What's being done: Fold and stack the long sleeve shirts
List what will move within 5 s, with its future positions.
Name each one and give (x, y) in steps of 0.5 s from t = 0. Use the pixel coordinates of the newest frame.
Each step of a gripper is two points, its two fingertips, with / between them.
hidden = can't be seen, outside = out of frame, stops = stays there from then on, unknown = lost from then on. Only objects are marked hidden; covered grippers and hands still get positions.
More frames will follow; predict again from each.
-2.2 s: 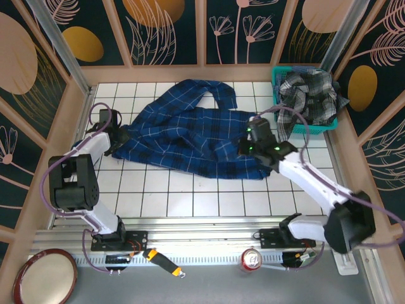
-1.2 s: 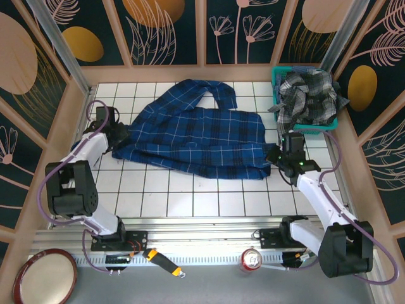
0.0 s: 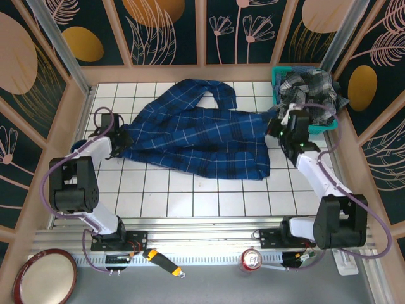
robot's left gripper: (119, 144)/(119, 144) (112, 156)/(117, 153) stops
robot's right gripper: (268, 122)/(268, 123) (264, 144)/(275, 150) (238, 136)/(250, 140) (240, 145)/(241, 145) (227, 147)/(239, 150) (235, 141)/(236, 141) (210, 145)/(223, 145) (214, 152)/(215, 152) (215, 147)/(221, 143) (243, 156)/(256, 158) (251, 152)/(263, 155)

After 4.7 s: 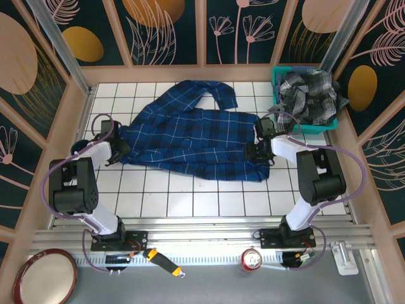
robot's left gripper: (112, 154)/(115, 152) (111, 153)/(115, 151) (111, 153)/(115, 151) (111, 152)/(114, 150) (111, 142)/(112, 141) (112, 143)/(112, 143) (113, 140)/(116, 139) (128, 145)/(131, 143) (126, 154)/(129, 152) (121, 154)/(124, 152) (118, 147)/(123, 144)
robot's right gripper: (244, 155)/(256, 157) (252, 150)/(264, 153) (253, 147)/(267, 150) (253, 144)/(257, 144) (255, 119)/(255, 119) (247, 136)/(256, 131) (236, 122)/(255, 121) (214, 155)/(234, 154) (241, 169)/(262, 174) (257, 163)/(275, 175) (234, 163)/(255, 167)

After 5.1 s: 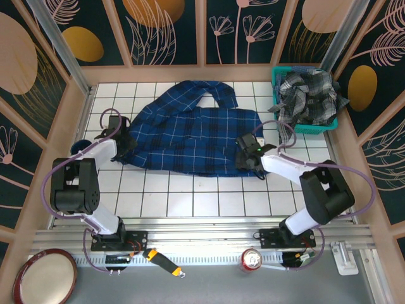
blue plaid long sleeve shirt: (196, 135) (196, 135) (195, 135) (193, 138) (191, 141) (190, 142) (190, 142) (190, 142) (190, 141) (185, 146) (185, 153)
robot's left gripper: (118, 147)/(123, 144) (118, 150)/(123, 147) (111, 148)/(120, 143) (143, 144)/(154, 140) (139, 156)/(148, 152) (131, 127)/(150, 120) (138, 94)/(156, 92) (140, 108)/(152, 108) (147, 105)/(147, 105) (130, 109)/(130, 109) (118, 129)/(118, 129)
robot's right gripper: (239, 163)/(259, 168) (261, 162)/(280, 173) (247, 151)/(266, 161) (233, 162)/(251, 169) (238, 157)/(256, 165) (243, 124)/(261, 132) (236, 104)/(252, 106) (233, 114)/(245, 114) (241, 113)/(241, 113) (246, 123)/(246, 123) (247, 136)/(247, 136)

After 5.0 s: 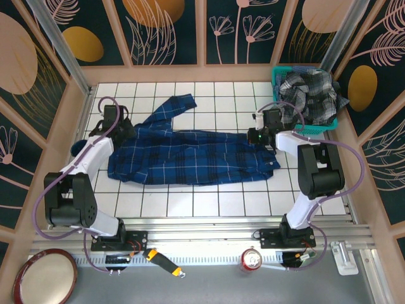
robot's left gripper: (118, 130)/(118, 130) (119, 144)/(119, 144) (119, 151)/(119, 151) (112, 158)/(121, 154) (109, 117)/(129, 109) (162, 100)/(181, 102) (174, 103)/(181, 104) (185, 92)/(185, 92) (192, 86)/(192, 86) (200, 96)/(200, 96) (183, 99)/(201, 97)
robot's right gripper: (247, 136)/(247, 136) (248, 138)/(252, 139) (235, 137)/(242, 139) (239, 148)/(245, 150) (234, 141)/(242, 142) (233, 147)/(241, 150) (233, 144)/(241, 146) (227, 124)/(238, 129) (210, 94)/(217, 101) (205, 87)/(211, 94) (218, 99)/(219, 99)

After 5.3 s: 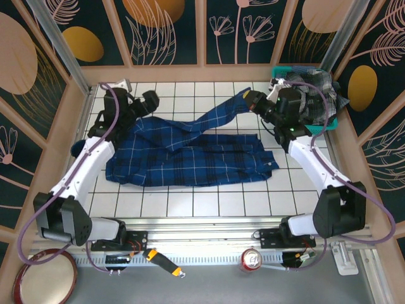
blue plaid long sleeve shirt: (188, 151) (186, 150) (186, 150) (188, 152) (192, 156) (190, 149) (192, 159) (192, 163) stops
robot's left gripper: (127, 104)/(148, 95) (120, 119)/(140, 109) (126, 130)/(138, 123) (131, 125)/(131, 125) (116, 140)/(116, 140) (109, 135)/(109, 134) (108, 155)/(108, 155) (102, 167)/(108, 160) (98, 151)/(108, 141) (125, 157)/(135, 150) (122, 159)/(133, 151)
robot's right gripper: (241, 97)/(242, 97) (203, 73)/(203, 73) (212, 91)/(212, 92) (223, 91)/(223, 91) (253, 117)/(253, 117) (253, 83)/(253, 83) (251, 126)/(252, 126) (252, 135)/(252, 136) (247, 126)/(253, 130) (218, 143)/(226, 145) (233, 145)/(240, 149)

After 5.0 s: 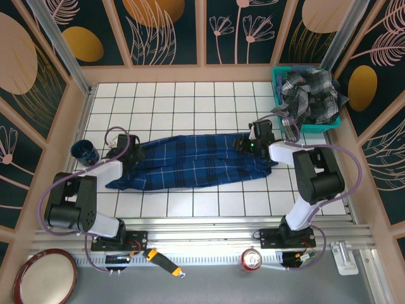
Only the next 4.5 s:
blue plaid long sleeve shirt: (190, 162) (192, 157) (193, 152) (195, 148) (193, 147) (192, 150) (190, 153) stops
robot's left gripper: (122, 159)/(133, 151) (135, 146)/(148, 137) (141, 141)/(153, 132) (139, 110)/(157, 101) (137, 147)/(154, 136) (147, 120)/(164, 111) (163, 97)/(179, 90) (146, 113)/(166, 107) (140, 182)/(157, 177) (158, 199)/(170, 196)
robot's right gripper: (233, 145)/(240, 149) (212, 140)/(221, 142) (234, 147)/(243, 151) (232, 136)/(244, 139) (224, 133)/(235, 135) (223, 162)/(236, 163) (205, 168)/(218, 168) (208, 181)/(221, 182) (207, 199)/(221, 199) (204, 205)/(217, 205)

